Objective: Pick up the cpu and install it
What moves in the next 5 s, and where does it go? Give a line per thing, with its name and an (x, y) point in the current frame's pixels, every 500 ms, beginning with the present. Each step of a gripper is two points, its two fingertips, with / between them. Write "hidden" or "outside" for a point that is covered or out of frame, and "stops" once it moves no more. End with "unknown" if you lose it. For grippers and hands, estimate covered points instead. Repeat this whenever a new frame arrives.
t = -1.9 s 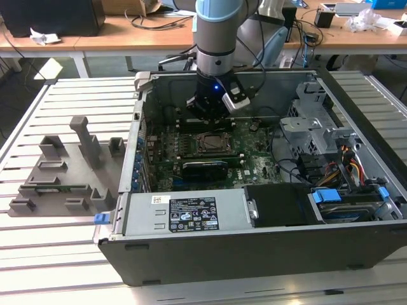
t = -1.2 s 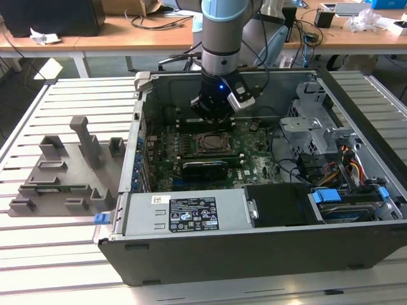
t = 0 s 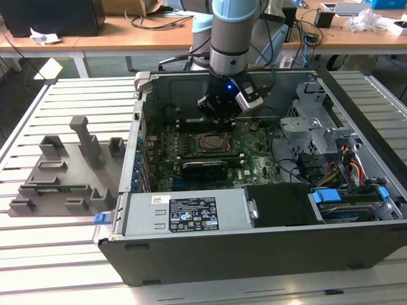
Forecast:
black robot gripper: (219, 132)/(222, 132) (220, 136)/(222, 136) (220, 136)/(223, 136) (221, 133)/(223, 133) (221, 135)/(224, 135) (221, 137)/(224, 137) (222, 138)/(224, 138) (222, 141)/(225, 141) (225, 131)/(227, 131) stops

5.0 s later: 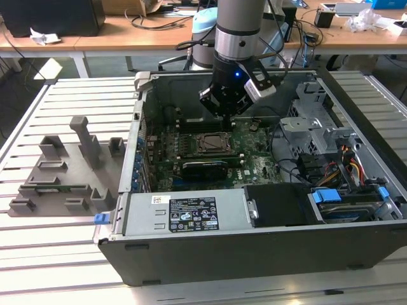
black robot gripper: (225, 128)/(228, 128) (225, 128)/(228, 128) (224, 133)/(227, 133) (223, 142)/(226, 142) (217, 145)/(219, 145) (210, 148)/(213, 148) (204, 151)/(206, 151) (201, 153)/(203, 153) (199, 154)/(202, 154) stops

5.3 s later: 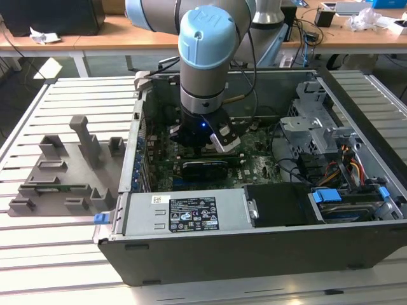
black robot gripper: (196, 156)/(199, 156) (196, 147)/(199, 147) (199, 141)/(201, 141) (205, 138)/(208, 138) (210, 138)/(213, 138) (214, 140)/(216, 140) (214, 146)/(217, 146) (212, 148)/(215, 148) (209, 149)/(212, 149) (207, 152)/(209, 152) (204, 155)/(207, 155)

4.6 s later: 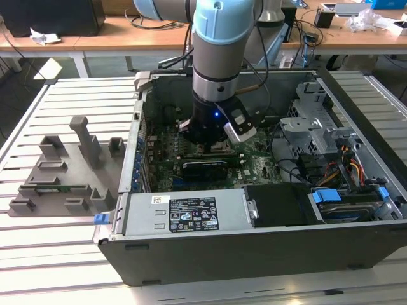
black robot gripper: (206, 153)/(209, 153) (204, 156)/(206, 156) (201, 157)/(203, 157) (199, 158)/(201, 158) stops

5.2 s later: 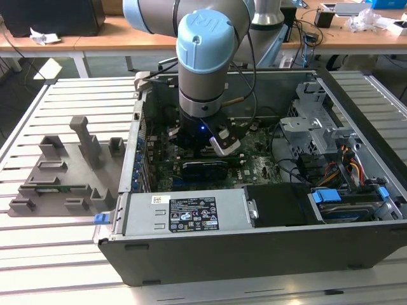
black robot gripper: (196, 158)/(198, 158) (196, 154)/(198, 154) (198, 150)/(200, 150) (202, 146)/(205, 146) (206, 143)/(209, 143) (207, 141)/(209, 141) (212, 142)/(214, 142) (216, 143)/(218, 143) (219, 144)/(221, 144) (220, 136)/(222, 136) (220, 128)/(223, 128)

